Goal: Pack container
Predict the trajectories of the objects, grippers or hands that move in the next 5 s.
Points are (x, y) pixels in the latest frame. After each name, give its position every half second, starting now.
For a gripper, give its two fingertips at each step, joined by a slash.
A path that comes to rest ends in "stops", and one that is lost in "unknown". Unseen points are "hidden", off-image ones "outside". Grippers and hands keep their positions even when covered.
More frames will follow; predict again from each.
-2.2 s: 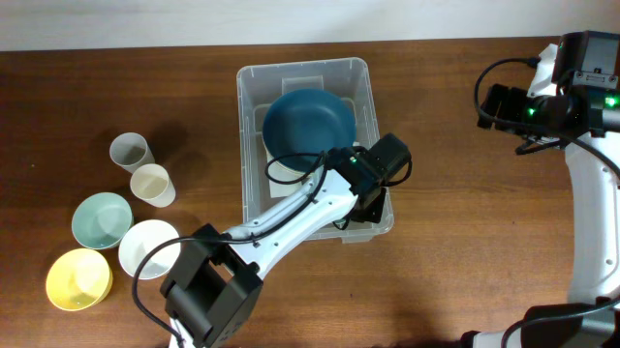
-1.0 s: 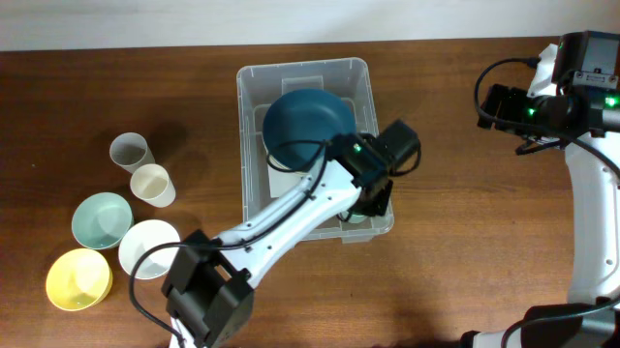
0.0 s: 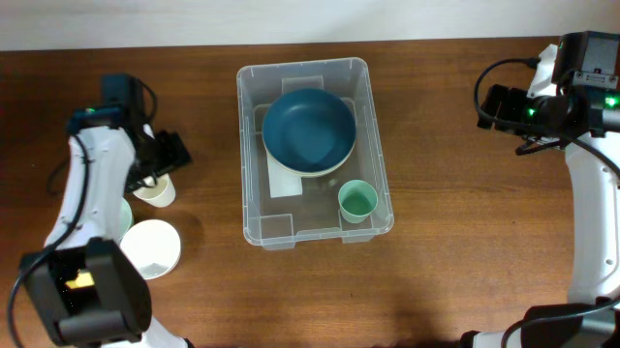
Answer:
cream cup: (153, 186) (166, 180) (197, 142) hidden (356, 200) stops
gray cup: hidden hidden (133, 155) (133, 155) (133, 155) (133, 155) (134, 155) (149, 138) (201, 127) (300, 165) (359, 190)
robot's left gripper: (148, 183)/(184, 164) (182, 195)/(186, 193) (246, 136)/(247, 136) (371, 183)/(372, 183) (352, 195)/(388, 201) (168, 140)/(207, 123) (143, 154)/(176, 140) (154, 134)/(155, 134) (249, 99)/(249, 99) (362, 151)/(363, 151) (369, 188)/(369, 188)
robot's right gripper: (481, 112)/(532, 127) (481, 114)/(532, 128) (480, 114)/(532, 129) (480, 115)/(532, 129) (480, 115)/(532, 129) (480, 115)/(532, 130) (480, 116)/(531, 131) (479, 117)/(530, 132) (479, 118)/(529, 133) (478, 119)/(529, 134) (534, 131)/(585, 158)

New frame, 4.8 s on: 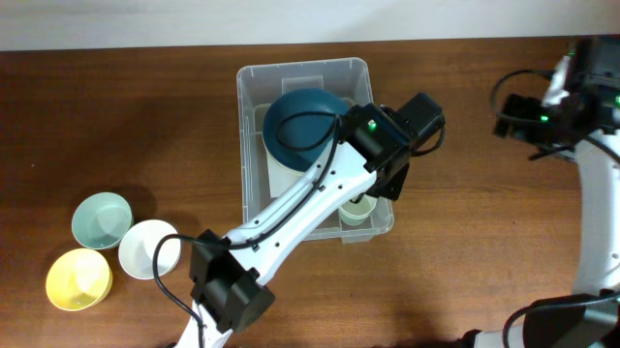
gray cup: (359, 189) (357, 193) (356, 197) (356, 198) (356, 198) (356, 198) (356, 198) (356, 198) (352, 202) stops
small white bowl: (149, 249) (149, 249) (149, 249) (149, 249) (149, 249) (147, 243) (159, 187) (268, 171) (271, 195) (273, 213) (279, 211)
robot's left gripper: (369, 183)/(370, 184) (374, 191)/(375, 191) (363, 191)/(385, 198) (145, 179)/(191, 162) (147, 251)/(185, 228) (176, 247)/(176, 247) (191, 173)/(191, 173) (302, 175)/(302, 175) (312, 205)/(312, 205) (300, 215)/(300, 215) (286, 213)/(312, 215)
robot's right gripper: (504, 125)/(556, 144) (534, 131)/(585, 158) stops

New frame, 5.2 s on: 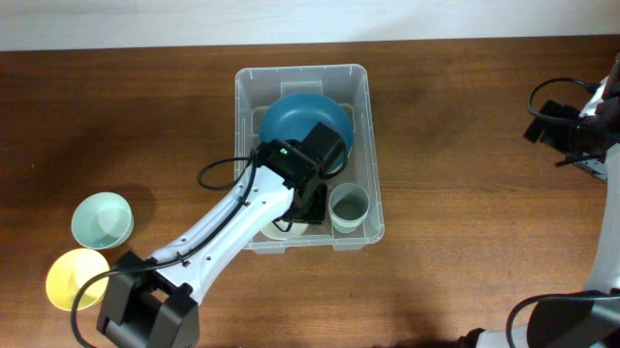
small mint green bowl: (102, 220) (102, 220) (102, 220) (111, 212) (142, 180) (237, 165) (272, 179) (279, 206) (280, 211) stops
small yellow bowl: (78, 279) (78, 279) (78, 280) (77, 283) (73, 291) stops
robot's left gripper: (285, 213)/(311, 215) (156, 168)/(198, 151) (105, 211)/(140, 190) (141, 216)/(141, 216) (168, 181)/(168, 181) (268, 153)/(268, 153) (305, 183)/(305, 184) (292, 197)/(317, 199) (190, 179)/(223, 169) (73, 263)/(103, 226) (87, 290)/(110, 254)

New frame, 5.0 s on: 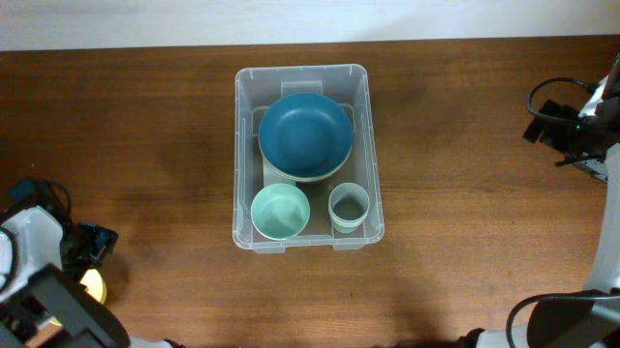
small yellow bowl: (72, 293) (83, 283) (102, 257) (173, 218) (262, 173) (281, 207) stops
robot's left gripper: (87, 290)/(110, 254) (109, 271)/(116, 260) (125, 251)/(125, 251) (196, 147)/(196, 147) (293, 169)/(293, 169) (301, 199)/(313, 199) (280, 191)/(298, 191) (157, 134)/(190, 120) (132, 137)/(182, 121) (118, 154)/(173, 137) (113, 195)/(174, 182)
robot's right gripper: (531, 132)/(581, 160) (531, 132)/(581, 160) (531, 132)/(581, 160) (531, 132)/(581, 160) (531, 132)/(581, 160) (531, 132)/(581, 160) (529, 131)/(579, 158) (453, 88)/(506, 94) (429, 82)/(483, 77) (439, 99)/(495, 97) (466, 158)/(527, 163)

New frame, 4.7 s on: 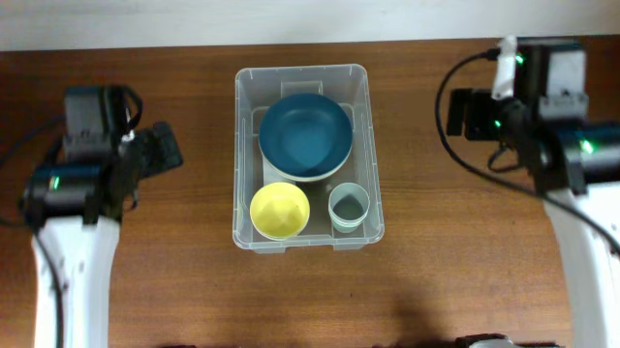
robot's left gripper: (108, 163)/(166, 144) (126, 227)/(185, 218) (135, 237)/(192, 229) (135, 237)/(192, 229) (135, 238)/(192, 230) (135, 238)/(192, 230) (135, 238)/(192, 230) (135, 238)/(192, 230) (141, 246)/(197, 239) (148, 228)/(202, 223) (158, 219)/(212, 222)
robot's right gripper: (454, 105)/(515, 105) (457, 209)/(514, 214) (449, 231)/(503, 236) (450, 231)/(503, 236) (452, 237)/(506, 242) (442, 207)/(493, 208) (434, 212)/(486, 210) stops

